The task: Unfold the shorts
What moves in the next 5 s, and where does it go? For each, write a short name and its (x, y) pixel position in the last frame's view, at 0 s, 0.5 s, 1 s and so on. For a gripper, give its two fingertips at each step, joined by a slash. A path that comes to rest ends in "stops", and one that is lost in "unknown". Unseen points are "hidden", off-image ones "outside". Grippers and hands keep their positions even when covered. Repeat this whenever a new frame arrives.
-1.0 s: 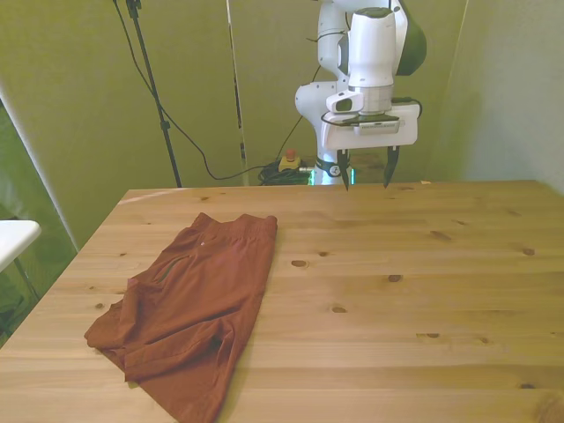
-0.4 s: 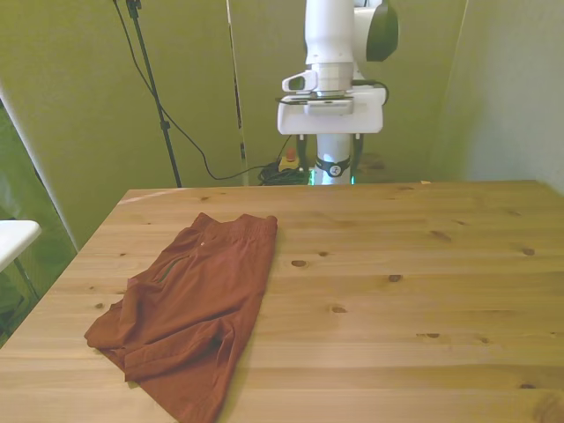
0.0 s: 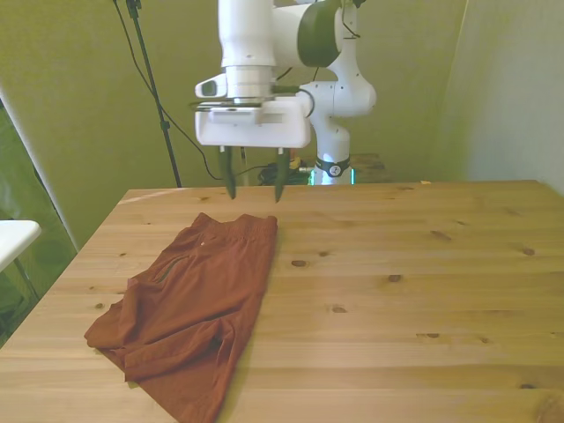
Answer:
rust-red shorts: (194, 311) (194, 311) (194, 311) (194, 311) (195, 312) (195, 312) (196, 313) (196, 313) (205, 318) (235, 321) (264, 325)
gripper: (236, 195)/(276, 199) (152, 237)/(183, 247) (122, 276)/(142, 292) (125, 299)/(144, 315) (131, 309)/(145, 321) (135, 312)/(141, 317) (136, 312)/(136, 312) (152, 282)/(152, 282) (282, 259)/(282, 259) (389, 256)/(389, 256) (413, 278)/(416, 278)

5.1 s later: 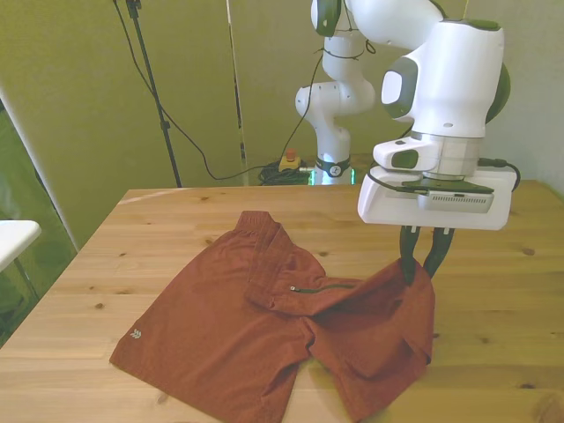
rust-red shorts: (270, 325) (273, 327) (273, 327) (273, 327) (273, 327) (273, 327) (273, 327) (275, 327) (281, 320) (291, 306) (301, 290)
gripper: (413, 277)/(421, 278) (359, 229)/(389, 231) (248, 234)/(295, 236) (220, 279)/(266, 275) (235, 303)/(280, 294) (241, 304)/(278, 296) (251, 305)/(270, 301) (271, 302)/(274, 301) (319, 257)/(319, 257) (363, 212)/(363, 212) (360, 200)/(360, 200)

